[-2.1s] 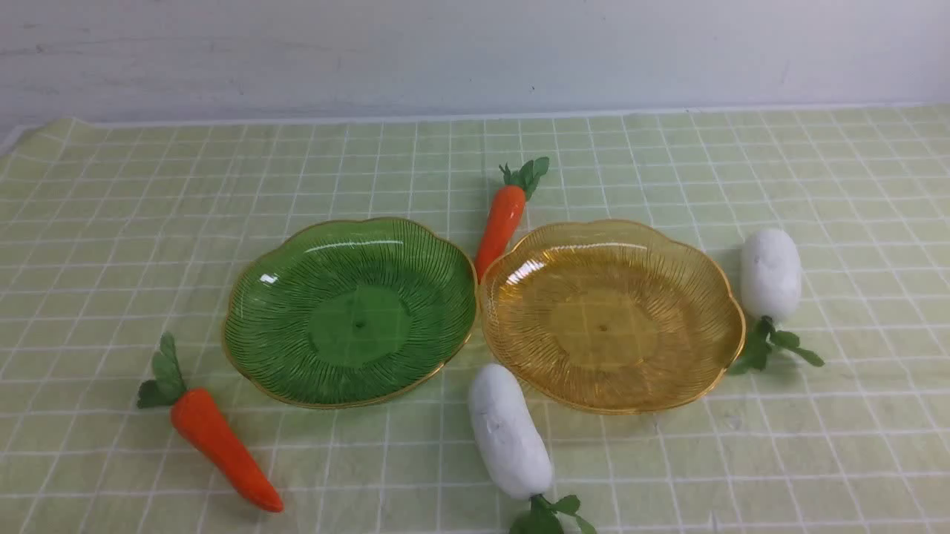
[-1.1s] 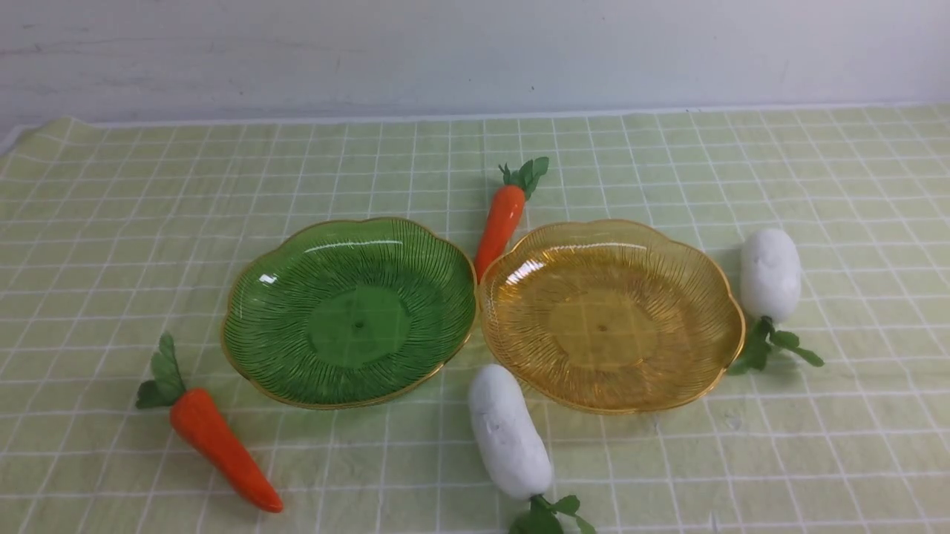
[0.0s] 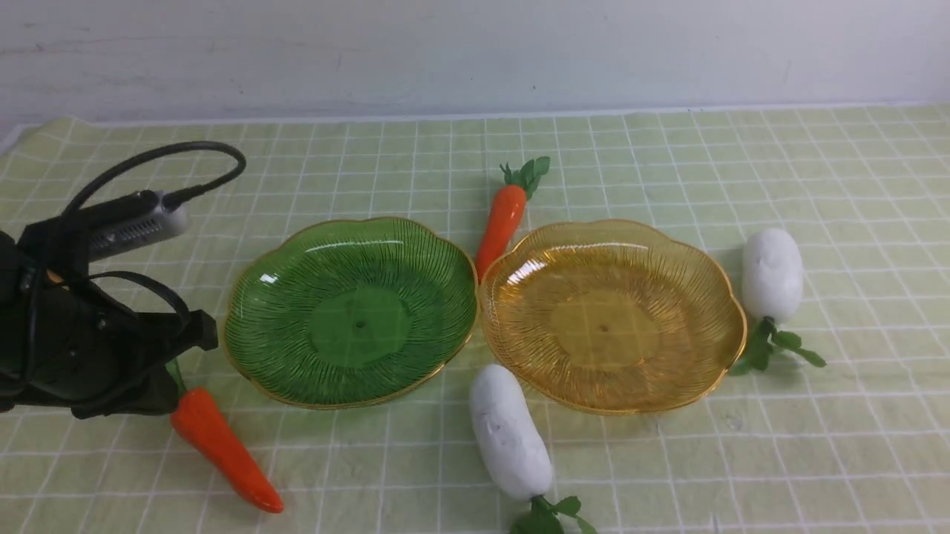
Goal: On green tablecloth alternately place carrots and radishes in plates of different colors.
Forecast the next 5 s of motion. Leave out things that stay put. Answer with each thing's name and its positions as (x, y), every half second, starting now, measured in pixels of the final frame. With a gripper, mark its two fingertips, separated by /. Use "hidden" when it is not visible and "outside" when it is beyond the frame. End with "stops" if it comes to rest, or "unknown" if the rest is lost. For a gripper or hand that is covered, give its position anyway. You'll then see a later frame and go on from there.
orange toy carrot: (215, 433) (215, 433) (213, 431) (233, 317) (311, 289) (337, 319) stops
orange toy carrot: (506, 218) (506, 218) (506, 218) (506, 218) (506, 218) (506, 218) (506, 218) (506, 218) (498, 195) (460, 117) (378, 200)
white toy radish: (517, 446) (517, 446) (517, 446) (517, 446) (519, 450) (541, 450) (606, 371) (645, 307) (602, 312) (631, 328) (652, 339)
robot's left gripper: (167, 397)/(168, 397) (190, 443)/(223, 432) (199, 463)/(227, 454) (245, 290)/(275, 289) (296, 291)/(336, 295) (330, 199)/(335, 199) (490, 163)/(498, 165) (480, 209)/(521, 217) (490, 234)/(507, 238) (439, 83)/(461, 90) (368, 158)/(392, 165)
robot's right gripper: outside outside (808, 385)/(808, 385) (600, 433)/(604, 430) (503, 459)/(552, 431) (521, 480)/(560, 454) (674, 283)/(718, 273) (632, 299)/(683, 297) (633, 292)/(688, 289) (791, 206)/(844, 218) (759, 235)/(809, 250)

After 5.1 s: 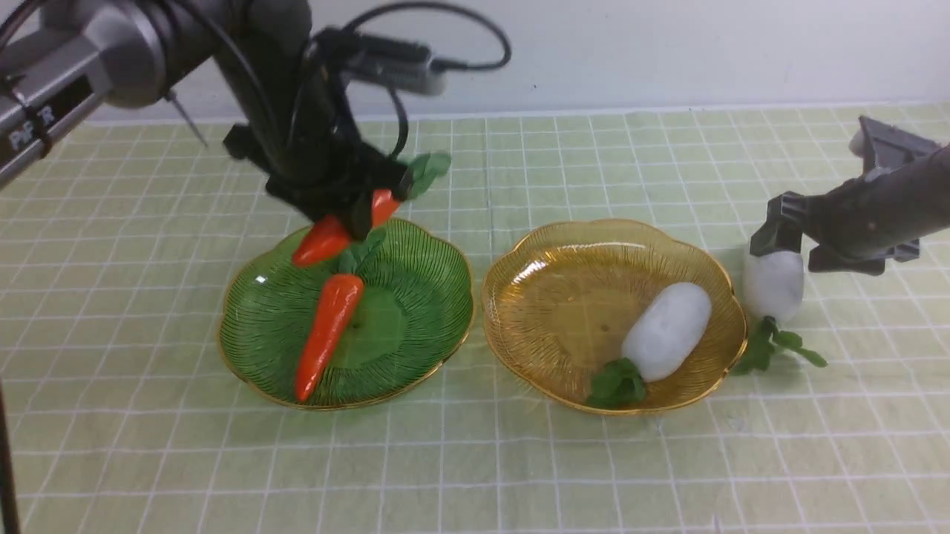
orange toy carrot: (362, 217) (362, 304) (371, 325) stops
white toy radish: (772, 291) (806, 273) (678, 227) (598, 295) (579, 299) stops
robot's left gripper: (332, 235)/(356, 242) (334, 315)/(357, 321) (306, 301)/(379, 315) (253, 224)/(254, 224) (73, 375)/(73, 375) (28, 426)/(28, 426) (29, 457)/(29, 457) (29, 468)/(29, 468) (0, 408)/(0, 408) outside outside
robot's right gripper: (755, 251)/(804, 265) (763, 247)/(803, 259) (637, 194)/(671, 207) (601, 204)/(648, 226) outside outside outside outside stops

